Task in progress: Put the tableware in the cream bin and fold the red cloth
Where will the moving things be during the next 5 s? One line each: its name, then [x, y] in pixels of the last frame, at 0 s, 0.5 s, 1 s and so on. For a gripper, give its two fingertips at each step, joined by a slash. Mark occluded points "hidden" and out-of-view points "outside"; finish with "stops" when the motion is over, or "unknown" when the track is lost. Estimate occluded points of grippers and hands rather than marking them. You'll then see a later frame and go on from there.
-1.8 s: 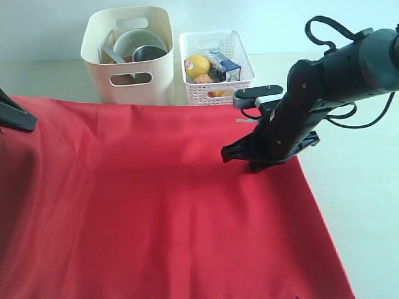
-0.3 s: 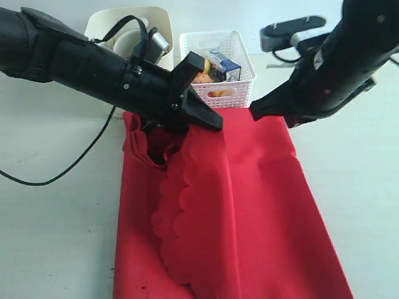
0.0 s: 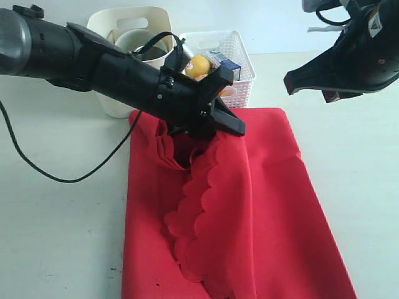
robot's left gripper: [259, 136]/[264, 132] [261, 140]/[295, 132] [190, 145]/[224, 155] [151, 213]/[185, 226] [183, 221]/[200, 226] [196, 209]/[200, 210] [239, 151]/[242, 151] [235, 149]/[238, 150] [187, 188]/[190, 190] [228, 178]/[231, 180] [252, 133]/[256, 135]
robot's right gripper: [326, 95]/[326, 95] [329, 91]/[329, 91] [324, 94]/[324, 94] [320, 96]/[320, 95] [307, 99]/[307, 99] [306, 97]/[306, 97] [305, 97]/[306, 97] [305, 97]/[306, 97] [304, 95]/[304, 95] stops

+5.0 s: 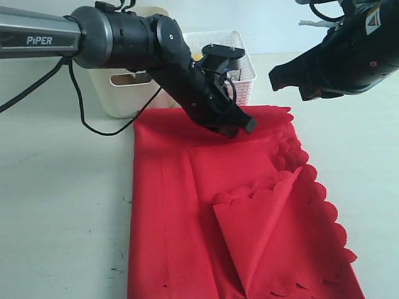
robot's left gripper: [251, 135]/[254, 136] [197, 162]/[200, 164] [176, 203]/[180, 206] [177, 201]/[181, 204] [175, 183]/[178, 185] [150, 142]/[154, 144] [81, 143]/[86, 146] outside outside outside outside
robot's right gripper: [303, 93]/[303, 93] [248, 143]/[248, 142] [252, 175]/[252, 175] [312, 207]/[313, 207] [285, 201]/[285, 201] [244, 191]/[244, 191] [228, 182]/[228, 182] [226, 186]/[226, 186] [205, 175]/[205, 175] [216, 185]/[217, 185] [221, 187]/[221, 187]

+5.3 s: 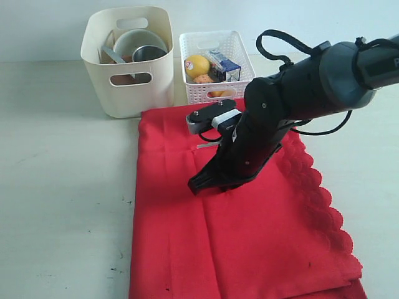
red scalloped cloth: [238, 208] [252, 209] [303, 218] [318, 205] [334, 191] [346, 179] [343, 172] [341, 164] [340, 159] [340, 159] [338, 154]
robot's right gripper: [225, 191]/[225, 191] [242, 198]/[242, 198] [295, 214]/[295, 214] [351, 208]/[351, 208] [339, 173]/[340, 173] [334, 135]/[335, 135] [367, 143]/[367, 143] [359, 145]/[359, 145] [348, 126]/[348, 126] [330, 119]/[330, 119] [327, 142]/[328, 142]

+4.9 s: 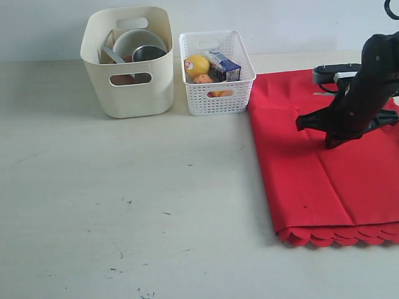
red scalloped cloth: [340, 158] [329, 137] [324, 117] [321, 106] [326, 105] [327, 104] [322, 102] stops
robot's right gripper: [329, 141]/[330, 141] [313, 118]/[313, 118] [304, 102]/[304, 102] [296, 87]/[296, 87] [313, 87]/[314, 87] [302, 86]/[302, 86] [296, 85]/[296, 85] [322, 33]/[322, 34] outside outside outside

